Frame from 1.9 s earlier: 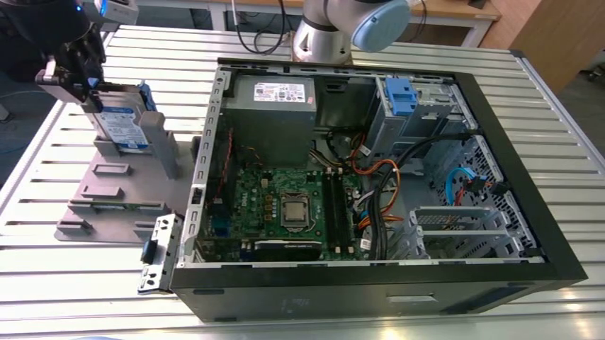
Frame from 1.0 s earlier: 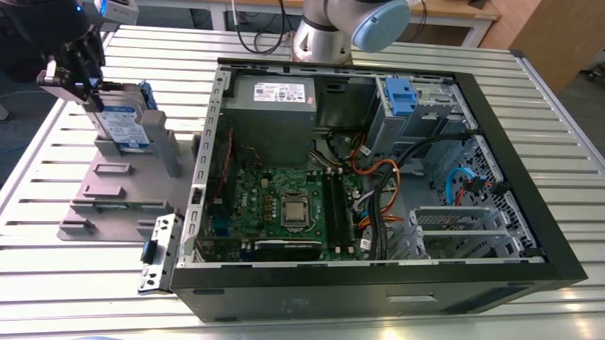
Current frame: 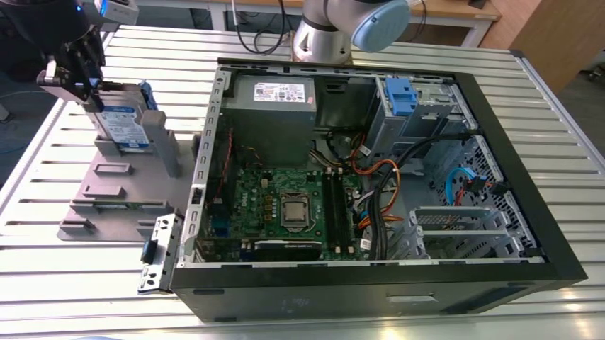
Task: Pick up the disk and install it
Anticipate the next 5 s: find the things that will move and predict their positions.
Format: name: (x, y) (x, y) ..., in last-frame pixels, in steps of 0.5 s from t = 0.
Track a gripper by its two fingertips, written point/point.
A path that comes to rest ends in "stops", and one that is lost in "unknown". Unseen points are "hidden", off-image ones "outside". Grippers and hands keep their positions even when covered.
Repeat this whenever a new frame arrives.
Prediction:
hard drive in blue caddy: (124, 119) (122, 117) (120, 114) (119, 112) (118, 111) (116, 110) (114, 108) (114, 107) (114, 106) (112, 104) (106, 94)
gripper: (103, 98)/(98, 110) (103, 96)/(97, 108) (100, 91)/(94, 103) (99, 88)/(92, 101) (98, 88)/(92, 100) (98, 87)/(91, 99) (96, 84)/(90, 96) (96, 83)/(89, 96) (96, 83)/(89, 95) (94, 80)/(88, 92) (90, 73)/(83, 85)

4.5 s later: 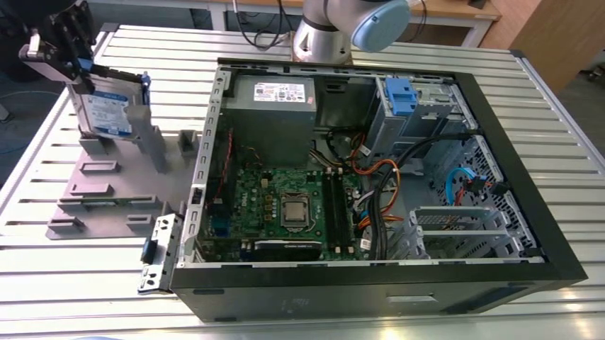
hard drive in blue caddy: (112, 104) (106, 94) (99, 83) (92, 73) (85, 61) (78, 49) (71, 36) (63, 23) (60, 17) (57, 15) (54, 18)
gripper: (94, 80)/(88, 92) (90, 73)/(83, 85) (83, 60)/(76, 72) (75, 46)/(67, 58) (67, 31)/(58, 43) (57, 14)/(48, 26) outside/(37, 8) outside outside outside outside

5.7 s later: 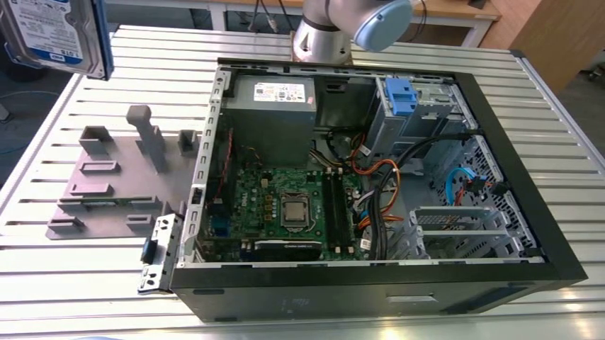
hard drive in blue caddy: (52, 24) (58, 29) (68, 33) (79, 36) (97, 39) (115, 41) (135, 44) (155, 46) (173, 46) (180, 44) (183, 40)
gripper: outside outside outside outside outside/(61, 2) outside/(81, 6) outside/(103, 9) outside/(125, 12) (153, 0)/(146, 13) (171, 1)/(165, 14) outside/(166, 4)

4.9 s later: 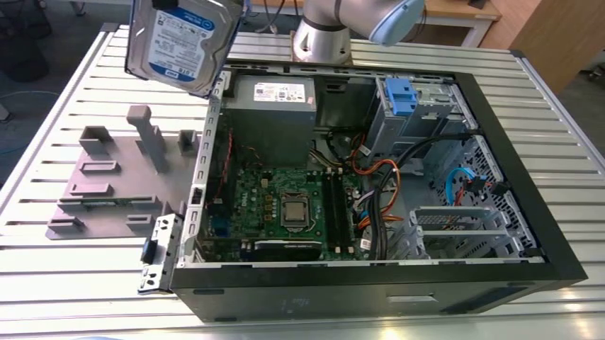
hard drive in blue caddy: (183, 42) (180, 29) (186, 33) (194, 37) (203, 42) (206, 44) (208, 46) (206, 48) (201, 49) (190, 50) (180, 50)
gripper: outside/(167, 9) outside outside outside/(178, 0) outside/(187, 5) outside/(191, 10) (196, 2)/(192, 15) (195, 6)/(191, 19) (185, 7)/(180, 21) (170, 8)/(165, 21) (155, 11)/(148, 24)

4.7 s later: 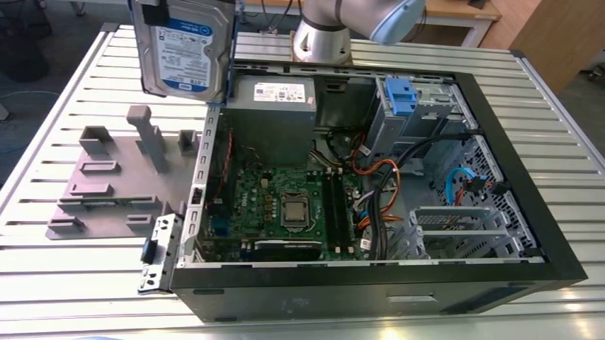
hard drive in blue caddy: (186, 50) (176, 51) (170, 51) (166, 52) (164, 52) (163, 51) (162, 49) (162, 47) (161, 45) (165, 47) (173, 51)
gripper: (164, 9)/(158, 22) (150, 11)/(144, 25) (144, 13)/(138, 26) (141, 15)/(134, 29) (138, 15)/(131, 29) (138, 15)/(131, 29) (137, 15)/(130, 29) (137, 15)/(130, 28) (133, 5)/(126, 18) (135, 8)/(128, 22) (142, 14)/(135, 28)

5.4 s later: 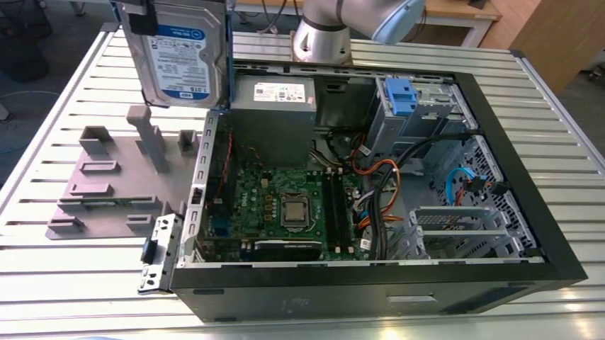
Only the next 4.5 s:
hard drive in blue caddy: (180, 55) (193, 58) (206, 60) (219, 63) (231, 66) (239, 69) (244, 71) (248, 74) (251, 76) (253, 78)
gripper: (151, 17)/(144, 31) (164, 21)/(158, 35) (178, 24)/(173, 38) (193, 26)/(188, 41) (204, 29)/(200, 44) (212, 32)/(208, 47) (217, 36)/(213, 51) (221, 39)/(217, 54) (224, 41)/(221, 57) (226, 43)/(223, 59)

